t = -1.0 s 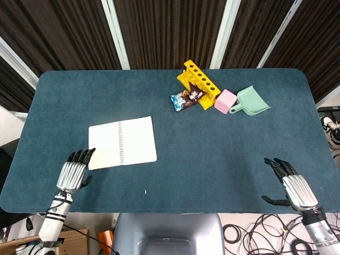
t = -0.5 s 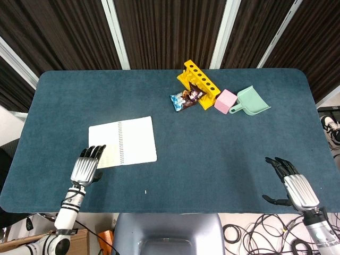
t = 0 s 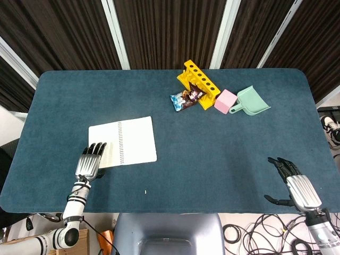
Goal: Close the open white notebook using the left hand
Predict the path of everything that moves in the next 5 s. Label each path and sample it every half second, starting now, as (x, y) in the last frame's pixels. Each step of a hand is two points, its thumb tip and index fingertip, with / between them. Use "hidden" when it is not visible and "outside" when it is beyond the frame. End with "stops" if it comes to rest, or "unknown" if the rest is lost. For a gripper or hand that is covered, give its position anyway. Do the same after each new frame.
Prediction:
white spiral notebook with tan cover: (122, 143) (122, 141) (121, 138) (122, 135) (127, 137) (132, 141) (137, 141) (140, 141) stops
left robot hand: (104, 170)/(106, 143) (101, 166)/(103, 139) (101, 157)/(104, 137) (103, 152)/(106, 138) (112, 156)/(116, 145) (126, 160)/(132, 153) (145, 156)/(152, 147) (158, 155)/(168, 145) (155, 155)/(164, 141) (129, 148)/(130, 126) (127, 146)/(126, 129)

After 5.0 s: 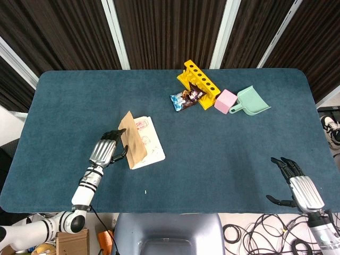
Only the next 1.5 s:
left robot hand: (127, 146)/(126, 129) (143, 151)/(142, 135) (148, 154)/(146, 137) (144, 148)/(142, 130)
right robot hand: (266, 196)/(271, 160) (268, 197)/(273, 160) (269, 197)/(275, 161) (273, 196)/(279, 160)

